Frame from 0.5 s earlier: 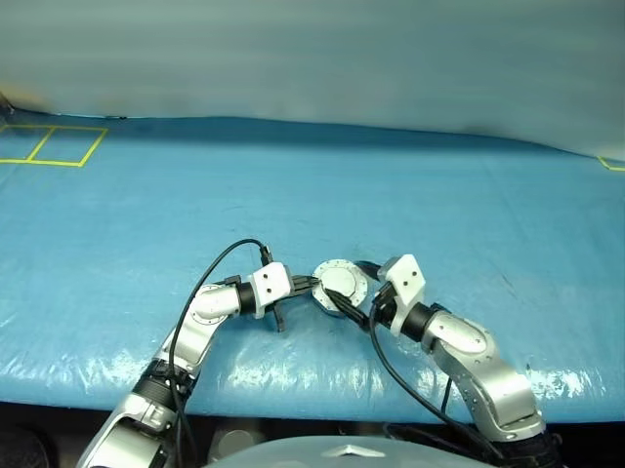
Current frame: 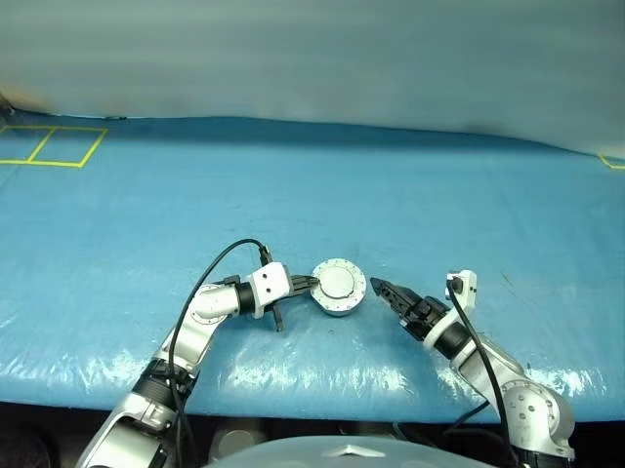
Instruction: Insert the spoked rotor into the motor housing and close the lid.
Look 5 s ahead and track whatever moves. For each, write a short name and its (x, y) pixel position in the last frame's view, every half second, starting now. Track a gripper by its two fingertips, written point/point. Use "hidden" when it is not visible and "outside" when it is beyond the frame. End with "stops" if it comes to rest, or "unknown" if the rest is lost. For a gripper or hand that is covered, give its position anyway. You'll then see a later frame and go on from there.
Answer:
round silver motor housing with lid: (339, 288) (337, 286) (334, 284) (330, 282) (322, 278) (317, 251) (309, 249) (305, 249) (302, 248) (292, 244) (270, 239)
left gripper: (319, 280)/(319, 283) (317, 280)/(317, 283) (314, 280)/(314, 283) (310, 271)/(312, 274) (305, 255)/(309, 258) (280, 252)/(289, 258) (286, 253)/(298, 254) (305, 249)/(316, 243) (311, 245)/(319, 238) (301, 242)/(308, 233) (280, 237)/(286, 227)
right gripper: (370, 278)/(375, 287) (361, 275)/(365, 284) (351, 273)/(355, 281) (346, 269)/(350, 277) (341, 264)/(345, 271) (339, 240)/(344, 245) (331, 236)/(335, 243) (327, 236)/(332, 243) (323, 234)/(328, 241) (320, 234)/(325, 242) (318, 239)/(323, 247)

